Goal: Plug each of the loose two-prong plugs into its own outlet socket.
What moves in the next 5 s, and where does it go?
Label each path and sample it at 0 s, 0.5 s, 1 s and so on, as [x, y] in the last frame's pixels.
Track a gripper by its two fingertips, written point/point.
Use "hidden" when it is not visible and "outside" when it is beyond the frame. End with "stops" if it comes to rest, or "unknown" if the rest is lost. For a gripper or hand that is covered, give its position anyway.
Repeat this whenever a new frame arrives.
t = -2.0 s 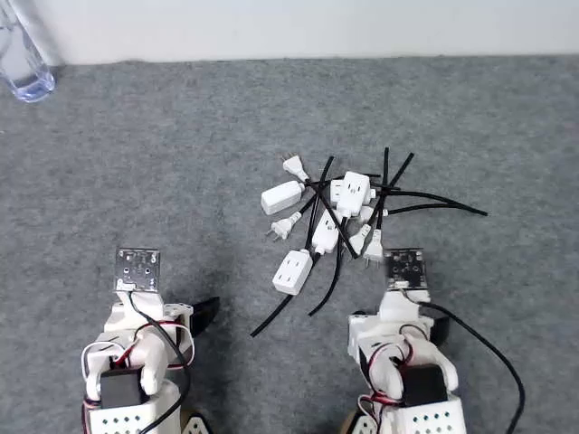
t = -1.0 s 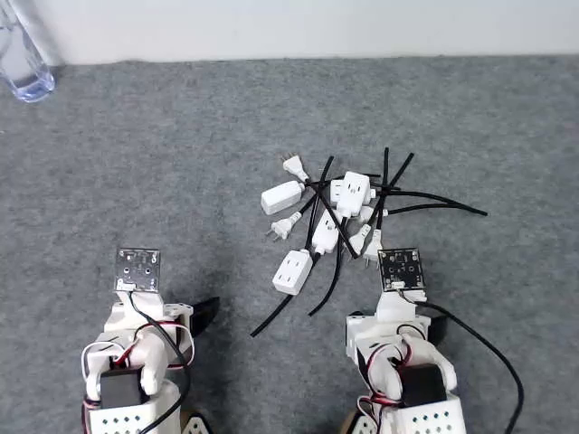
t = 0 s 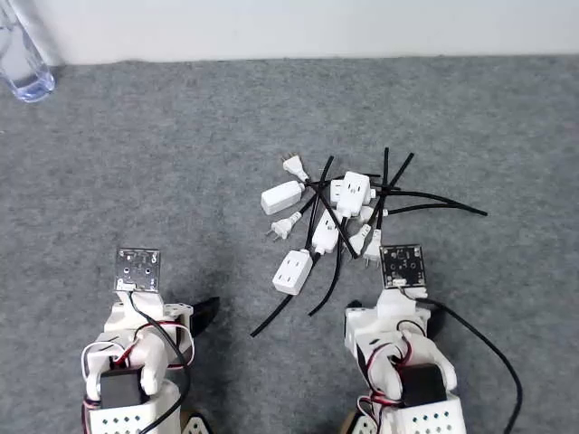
left gripper: [143, 291]/[219, 297] [110, 276]/[185, 273] [105, 267]/[180, 262] [112, 240]/[189, 242] [119, 213]/[197, 222] [145, 181]/[217, 198] [209, 173]/[256, 209] [254, 178]/[283, 218] [266, 181]/[288, 211] [271, 184]/[286, 206] [250, 177]/[265, 199]
right gripper: [356, 300]/[441, 306] [360, 259]/[450, 272] [366, 236]/[443, 250] [368, 242]/[443, 248] [369, 248]/[442, 247] [370, 250]/[441, 246] [367, 251]/[438, 243] [359, 253]/[429, 240] stops

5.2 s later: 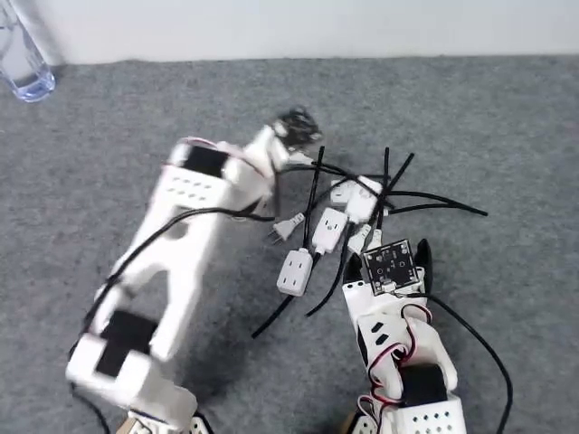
left gripper: [240, 174]/[254, 195] [118, 198]/[136, 214] [16, 253]/[36, 262] [35, 264]/[55, 273] [34, 265]/[65, 277] [80, 252]/[117, 277] [156, 230]/[201, 274] [210, 234]/[253, 277] [261, 236]/[302, 279] [270, 236]/[321, 271] [272, 245]/[325, 276]
right gripper: [355, 254]/[425, 239] [355, 255]/[425, 240] [355, 256]/[423, 241] [355, 256]/[423, 241] [355, 256]/[423, 241] [354, 256]/[422, 241] [352, 257]/[421, 241] [361, 255]/[430, 242] [368, 254]/[438, 242] [367, 257]/[425, 240] [365, 259]/[415, 240]

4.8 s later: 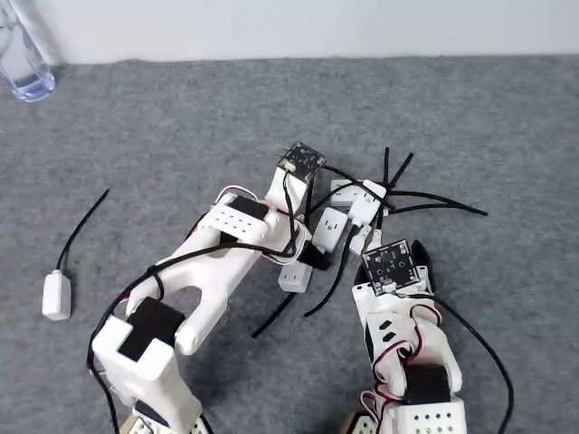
white outlet socket: [297, 269] [297, 269] [289, 269] [280, 266] [271, 264] hidden hidden hidden [74, 275] [74, 275] [79, 278]
white outlet socket: [328, 231] [328, 231] [328, 231] [323, 228] [319, 225] stops
left gripper: [272, 237]/[329, 267] [271, 257]/[319, 290] [275, 259]/[302, 278] [268, 257]/[294, 276] [261, 255]/[285, 274] [185, 253]/[209, 267] [92, 250]/[117, 259] [47, 259]/[74, 265] [57, 267]/[84, 271] [60, 270]/[90, 274] [54, 259]/[90, 266]

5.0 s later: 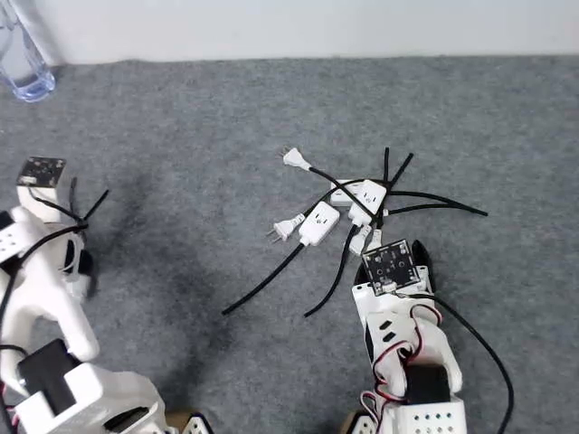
left gripper: [54, 259]/[90, 266] [54, 235]/[94, 244] [170, 208]/[208, 224] [270, 222]/[299, 246] [284, 228]/[310, 252] [295, 222]/[320, 243] [307, 215]/[329, 234] [275, 194]/[298, 212] [244, 174]/[267, 190] [87, 204]/[112, 217] [60, 241]/[87, 247]
right gripper: [365, 259]/[415, 240] [365, 259]/[415, 240] [378, 254]/[431, 239] [440, 238]/[489, 253] [432, 236]/[481, 250] [428, 236]/[478, 247] [425, 235]/[475, 244] [422, 234]/[474, 242] stops

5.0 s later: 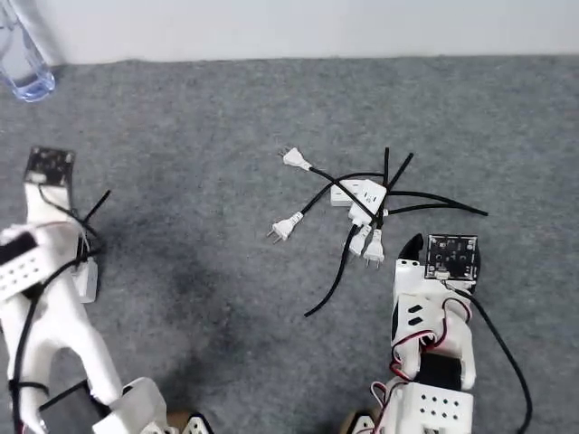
white outlet socket: hidden hidden [58, 250] hidden hidden hidden [70, 249] stops
white two-prong plug: [286, 226] [286, 226] [286, 226] [286, 226] [286, 226] [286, 226] [286, 226] [286, 226] [285, 225] [280, 223] [278, 212]
left gripper: [60, 241]/[87, 247] [54, 249]/[86, 253] [50, 255]/[107, 254] [91, 238]/[172, 235] [96, 242]/[173, 235] [100, 247]/[175, 235] [102, 250]/[175, 235] stops
right gripper: [420, 233]/[472, 241] [415, 233]/[467, 235] [415, 233]/[466, 235] [409, 231]/[458, 230] [379, 222]/[419, 207] [349, 212]/[380, 184] [333, 202]/[351, 166] [336, 194]/[344, 163] [338, 190]/[343, 169] [339, 182]/[342, 175] [341, 165]/[343, 158]

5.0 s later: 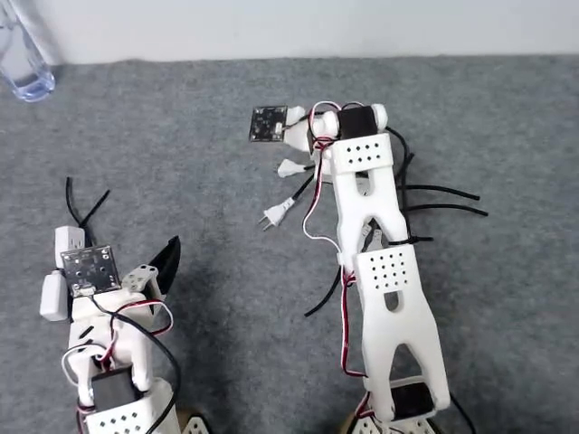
white two-prong plug: [290, 168] [289, 163] [286, 168] hidden hidden hidden hidden [282, 196] [289, 198] [364, 188] [482, 170]
white two-prong plug: [278, 212] [276, 202] [284, 205] [286, 205] [285, 206] [285, 206] [284, 208] [283, 216] [288, 218] [295, 219] [299, 223]
right gripper: [341, 165]/[343, 158] [380, 129]/[383, 123] [366, 165]/[372, 143] [346, 181]/[349, 152] [323, 191]/[322, 158] [300, 201]/[295, 164] [302, 200]/[296, 174] [306, 199]/[302, 187] [317, 197]/[315, 190] [392, 189]/[392, 182] [507, 179]/[509, 172]

